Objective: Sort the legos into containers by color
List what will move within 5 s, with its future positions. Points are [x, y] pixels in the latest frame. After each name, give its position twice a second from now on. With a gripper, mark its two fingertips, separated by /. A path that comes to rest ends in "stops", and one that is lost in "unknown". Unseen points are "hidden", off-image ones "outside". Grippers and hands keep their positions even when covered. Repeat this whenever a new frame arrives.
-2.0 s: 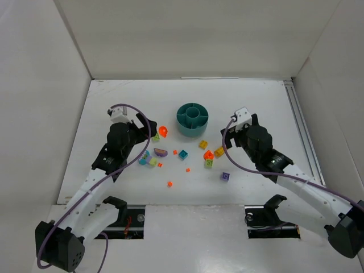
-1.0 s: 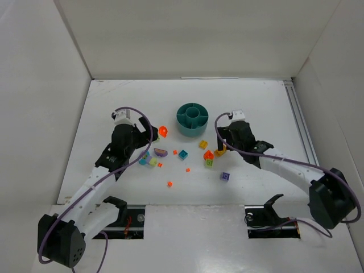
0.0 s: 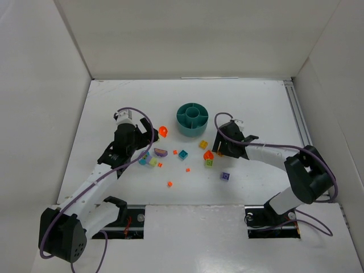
long yellow brick: [221, 152] [220, 150] [225, 147] hidden [197, 117] [198, 120] [199, 123] stops
robot's left gripper: [139, 138]/[157, 131] [139, 137]/[157, 131] [139, 137]/[156, 130] [140, 134]/[157, 128] [141, 132]/[158, 126] [142, 132]/[160, 127] [143, 132]/[160, 127] [146, 137]/[163, 131] [152, 140]/[171, 137] [151, 143]/[169, 139] [151, 145]/[169, 141]
robot's right gripper: [214, 149]/[228, 153] [216, 146]/[224, 148] [222, 142]/[228, 142] [207, 109]/[212, 105] [192, 119]/[195, 113] [193, 122]/[196, 117] [193, 125]/[199, 114] [201, 111]/[212, 98] [209, 139]/[219, 128] [203, 149]/[210, 138] [202, 145]/[205, 140]

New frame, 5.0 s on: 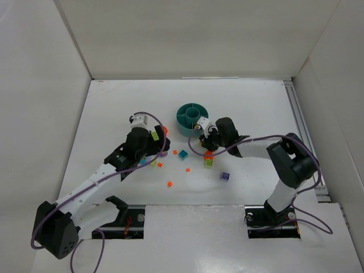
square yellow brick: [203, 144] [203, 136] [201, 123] [200, 120] [200, 122] stops
robot's left gripper: [151, 145]/[169, 141] [152, 144]/[170, 140] [153, 144]/[172, 141] [153, 144]/[172, 141] [153, 144]/[172, 141] [153, 144]/[171, 140] [160, 133]/[174, 129] [164, 130]/[172, 126] [163, 128]/[168, 125] stops
robot's right gripper: [202, 145]/[205, 140] [206, 136]/[210, 131] [200, 123]/[204, 118] [199, 123]/[202, 118] [200, 124]/[205, 117] [197, 125]/[206, 112] [215, 123]/[229, 110] [224, 128]/[239, 116] [229, 125]/[244, 115] stops

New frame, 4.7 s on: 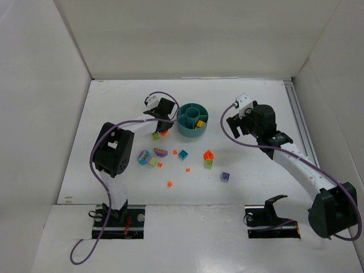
orange teardrop piece: [163, 131] [163, 130] [162, 130] [162, 130] [163, 130] [164, 130] [166, 128] [174, 122] [182, 118] [184, 122] [185, 125]
robot's left gripper: [166, 127]/[167, 127] [165, 129]/[168, 127] [163, 124]/[167, 122] [151, 128]/[156, 126] [157, 126]/[162, 123] [160, 127]/[162, 126] [163, 128]/[163, 128] [172, 117]/[173, 117] [176, 116]/[177, 116] [177, 117]/[179, 117] [178, 118]/[183, 117]

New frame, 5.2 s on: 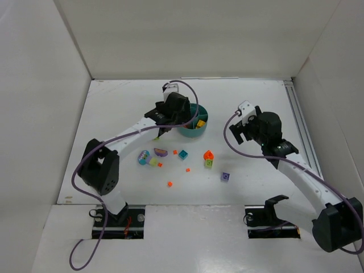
chunky orange piece: [208, 155] [208, 155] [208, 155] [208, 155] [208, 155] [208, 155] [206, 143] hidden hidden [186, 115] [186, 115]
robot's left gripper: [171, 118]/[187, 116] [152, 140]/[172, 134] [151, 144]/[170, 138] [151, 144]/[170, 138] [151, 144]/[170, 138] [151, 144]/[170, 138] [150, 144]/[169, 138] [146, 143]/[165, 135] [143, 143]/[161, 135] [142, 145]/[160, 136] [140, 147]/[158, 137]
robot's right gripper: [233, 130]/[248, 118] [210, 149]/[222, 136] [207, 153]/[214, 146] [209, 152]/[211, 150] [209, 152]/[211, 150] [210, 151]/[210, 151] [208, 138]/[208, 138] [194, 116]/[194, 116] [189, 115]/[189, 115] [187, 115]/[187, 115] [186, 115]/[186, 115]

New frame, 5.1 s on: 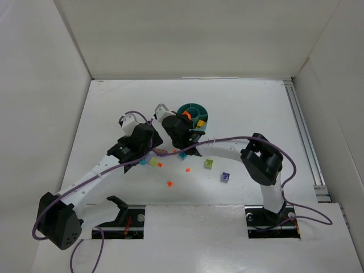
chunky orange piece: [187, 115] [188, 118] hidden [185, 125] stops
robot's left gripper: [140, 148]/[158, 138] [140, 149]/[158, 139] [146, 148]/[165, 140] [162, 157]/[179, 154] [161, 169]/[173, 165] [156, 168]/[165, 164] [161, 165]/[165, 164] [163, 164]/[166, 163] [178, 121]/[181, 120] [180, 118]/[187, 117] [164, 124]/[184, 119]
robot's right gripper: [186, 115]/[186, 115] [185, 117]/[188, 114] [182, 119]/[191, 109] [211, 115]/[227, 105] [220, 124]/[236, 115] [222, 126]/[238, 117] [223, 127]/[238, 118] [223, 126]/[239, 118] [239, 123]/[257, 117] [241, 124]/[258, 118] [219, 134]/[233, 122]

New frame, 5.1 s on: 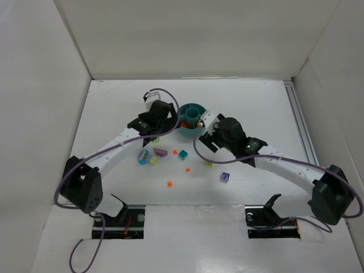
robot's left gripper: [158, 128]/[177, 122] [137, 153]/[155, 142] [136, 155]/[154, 143] [135, 155]/[152, 143] [134, 155]/[151, 143] [134, 154]/[151, 141] [136, 151]/[154, 140] [138, 152]/[155, 142] [142, 154]/[160, 144] [157, 172]/[175, 167] [164, 187]/[173, 185]
robot's right gripper: [208, 139]/[220, 126] [175, 151]/[180, 138] [171, 151]/[175, 141] [173, 155]/[177, 146] [175, 153]/[176, 150] [175, 151]/[177, 148] [177, 126]/[179, 123] [186, 119]/[188, 117] [185, 123]/[190, 115] [209, 118]/[224, 104] [227, 130]/[243, 118]

